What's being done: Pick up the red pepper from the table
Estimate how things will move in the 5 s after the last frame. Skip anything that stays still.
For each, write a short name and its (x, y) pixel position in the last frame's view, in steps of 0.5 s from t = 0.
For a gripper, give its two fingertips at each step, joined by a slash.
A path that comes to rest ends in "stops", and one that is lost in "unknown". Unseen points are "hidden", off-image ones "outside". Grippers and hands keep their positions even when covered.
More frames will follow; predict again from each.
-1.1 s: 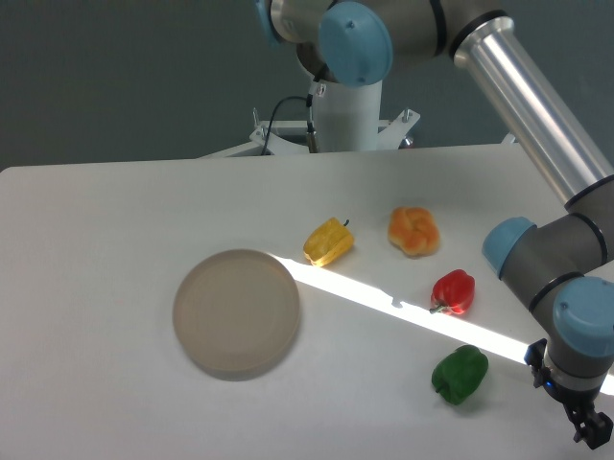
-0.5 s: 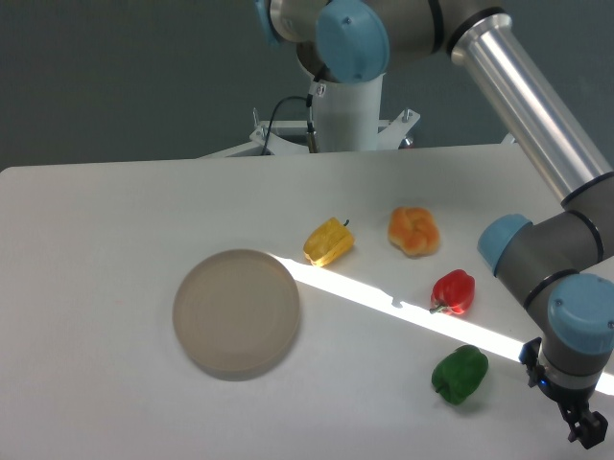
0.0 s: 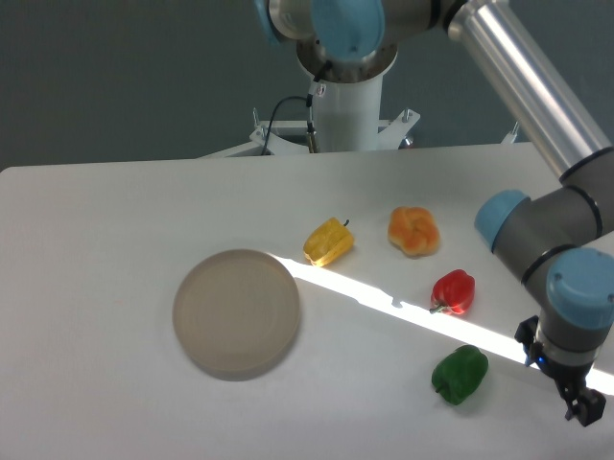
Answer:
red pepper: (453, 292) (453, 292) (453, 292) (453, 292) (453, 292) (453, 292) (453, 292) (453, 292) (459, 295) (464, 314) (466, 342)
gripper: (571, 414)/(532, 364) (591, 353)/(549, 309) (534, 315)/(484, 283) (511, 291)/(463, 265) (504, 286)/(456, 263) (496, 290)/(448, 269) (488, 296)/(442, 274) (481, 301)/(435, 279) (471, 301)/(445, 288) (487, 324)/(463, 309) (481, 353)/(461, 333)

